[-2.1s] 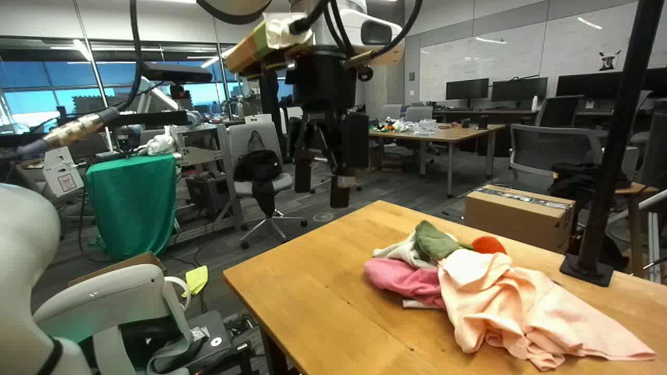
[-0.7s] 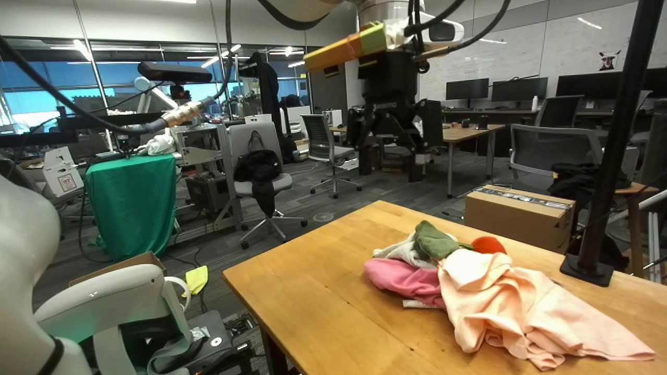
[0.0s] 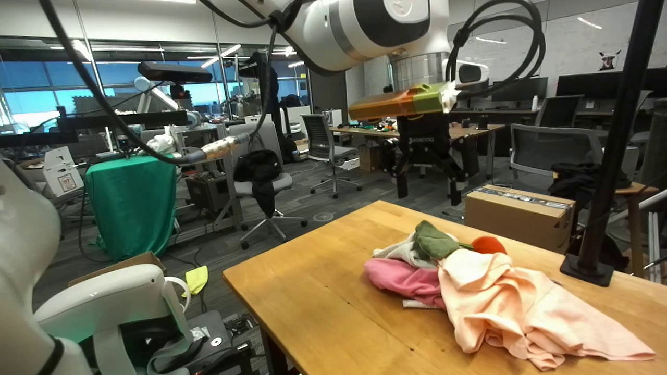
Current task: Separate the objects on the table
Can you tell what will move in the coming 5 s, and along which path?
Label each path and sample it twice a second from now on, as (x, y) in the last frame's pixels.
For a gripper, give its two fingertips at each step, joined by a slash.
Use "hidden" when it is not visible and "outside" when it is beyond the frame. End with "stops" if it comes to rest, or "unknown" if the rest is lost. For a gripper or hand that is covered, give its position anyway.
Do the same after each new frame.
peach shirt: (526, 310) (526, 310) (526, 310) (526, 310) (526, 310) (526, 312) (526, 313) (526, 314) (532, 308) (553, 289) (593, 272)
gripper: (456, 203)/(406, 198) (482, 240)/(429, 230) (501, 265)/(448, 253) (524, 275)/(468, 263) (527, 290)/(471, 275) (523, 297)/(467, 281) (503, 304)/(475, 295) (486, 304)/(483, 303) (504, 293)/(500, 292) (565, 228)/(560, 228) (634, 162)/(627, 163)

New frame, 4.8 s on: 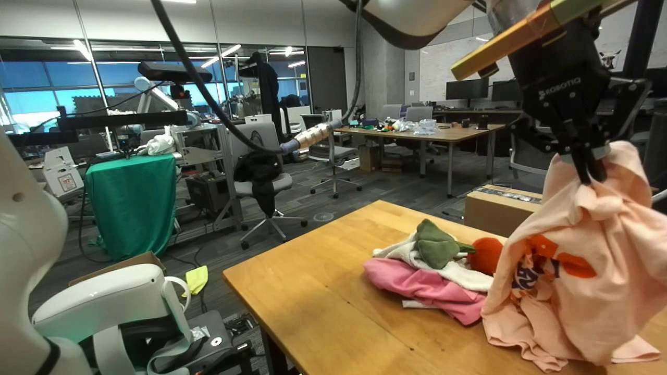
peach shirt: (579, 267) (613, 280) hidden hidden hidden hidden hidden hidden hidden hidden hidden
gripper: (603, 181)/(597, 182) outside outside outside outside outside outside outside/(665, 191) (515, 188)/(465, 181) (440, 189)/(399, 186) (438, 196)/(398, 195)

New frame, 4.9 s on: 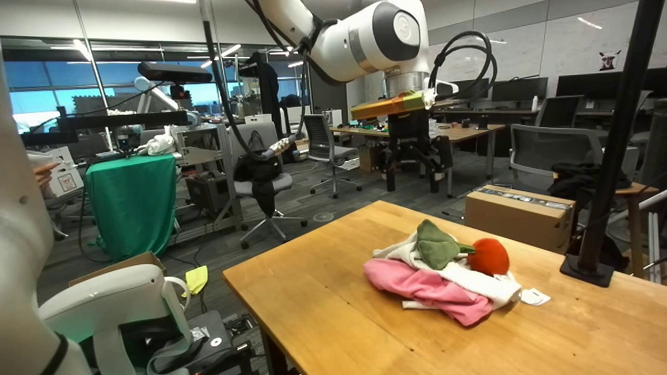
red plush radish with green leaves: (461, 249) (461, 249) (461, 249) (461, 249) (461, 249) (461, 249) (463, 250) (465, 251) (470, 249) (487, 238) (528, 208)
gripper: (435, 192)/(395, 192) (457, 206)/(419, 202) (483, 224)/(448, 216) (482, 238)/(452, 228) (486, 258)/(456, 245) (494, 264)/(463, 250) (502, 267)/(470, 252) (503, 272)/(481, 261) (499, 265)/(491, 261) (517, 241)/(510, 239) (561, 202)/(552, 202)

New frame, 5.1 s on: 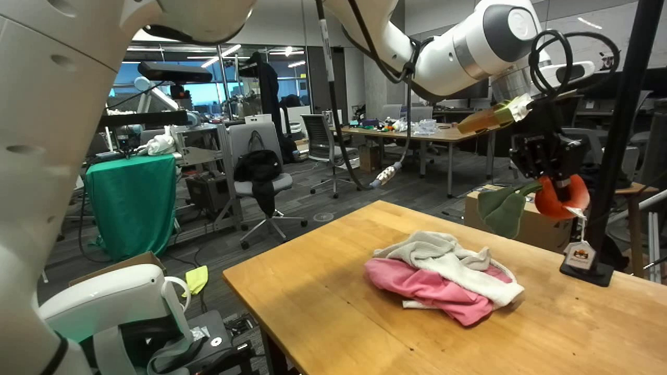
red plush radish with green leaves: (534, 204) (571, 203) (644, 210) (651, 228) (659, 246) (661, 283) (659, 314) stops
gripper: (566, 200)/(556, 200) (607, 196)/(595, 196) outside outside outside outside outside outside/(619, 207) (563, 208)/(509, 200) (477, 223)/(436, 214) (437, 254)/(400, 243)

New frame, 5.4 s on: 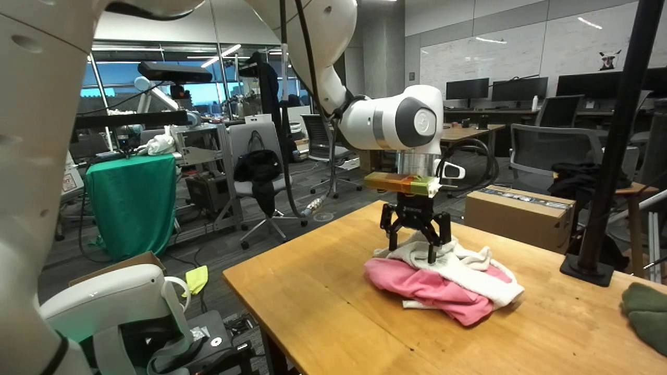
white towel: (452, 265) (452, 265) (453, 265) (453, 265) (455, 262) (449, 247) (441, 222) (404, 208) (351, 210) (314, 224) (292, 240)
gripper: (431, 262)/(394, 251) (434, 255)/(398, 245) (432, 259)/(397, 249) (424, 263)/(403, 256) (418, 252)/(413, 250) (430, 211)/(425, 211) (437, 172)/(433, 172) (403, 165)/(400, 164) (349, 171)/(346, 170) (312, 185)/(308, 183) (285, 204)/(282, 201)

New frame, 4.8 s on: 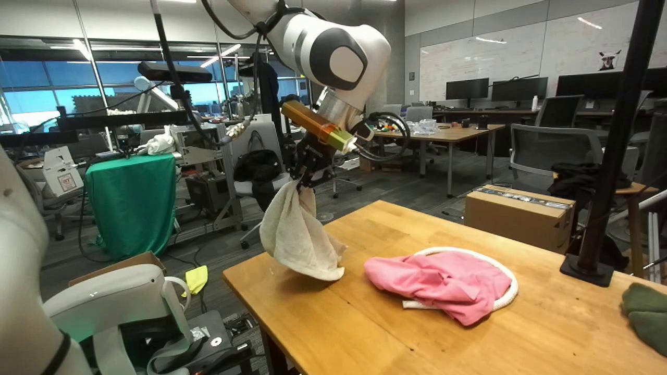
white towel: (299, 235) (290, 245) (287, 258) (287, 266) stops
gripper: (295, 197)/(291, 195) (278, 207)/(276, 204) (285, 213)/(270, 199) (332, 219)/(301, 201) (392, 226)/(356, 219) (443, 237)/(406, 235) (475, 254)/(439, 250) (465, 255)/(433, 246) (458, 262)/(429, 246) (459, 275)/(431, 254) (456, 284)/(429, 262)

